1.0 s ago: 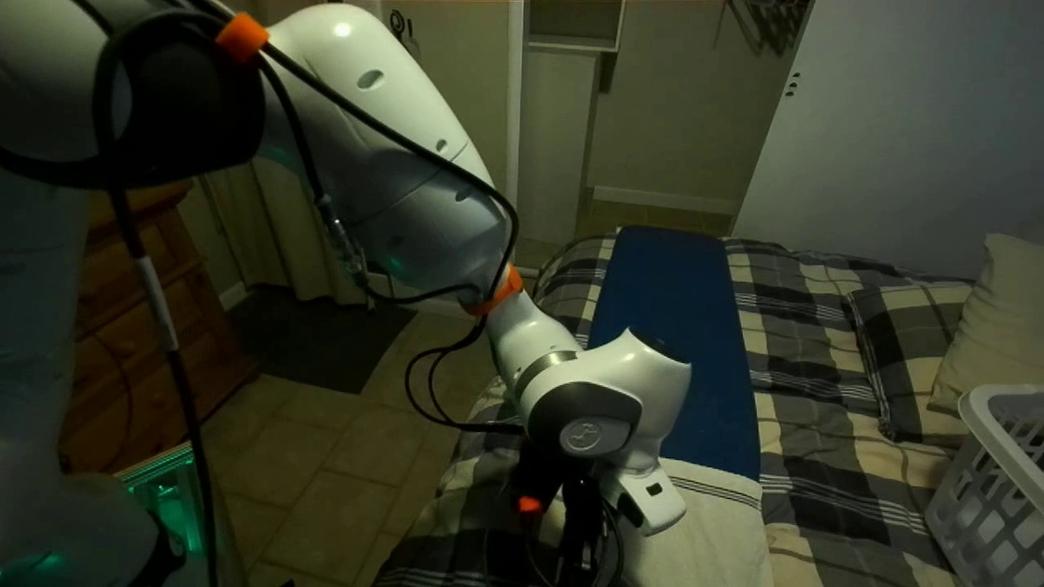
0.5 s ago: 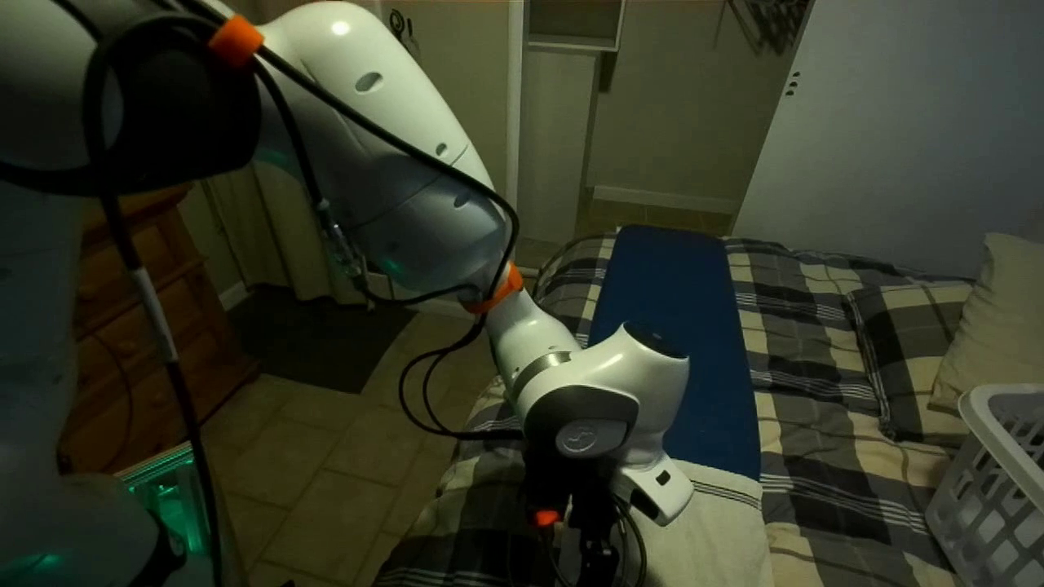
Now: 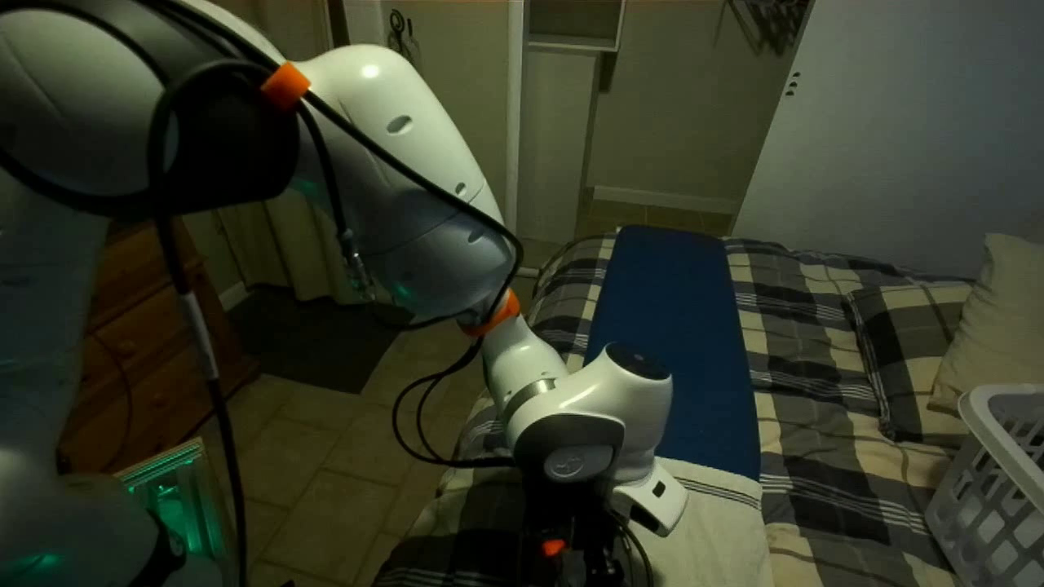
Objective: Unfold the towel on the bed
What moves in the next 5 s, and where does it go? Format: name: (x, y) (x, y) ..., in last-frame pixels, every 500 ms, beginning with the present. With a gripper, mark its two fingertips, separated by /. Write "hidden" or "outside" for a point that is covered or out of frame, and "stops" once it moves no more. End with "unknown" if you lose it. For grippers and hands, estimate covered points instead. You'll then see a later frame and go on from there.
gripper: outside/(579, 551) outside/(584, 580) outside outside outside outside outside outside outside (616, 584)/(593, 517) (642, 502)/(613, 440)

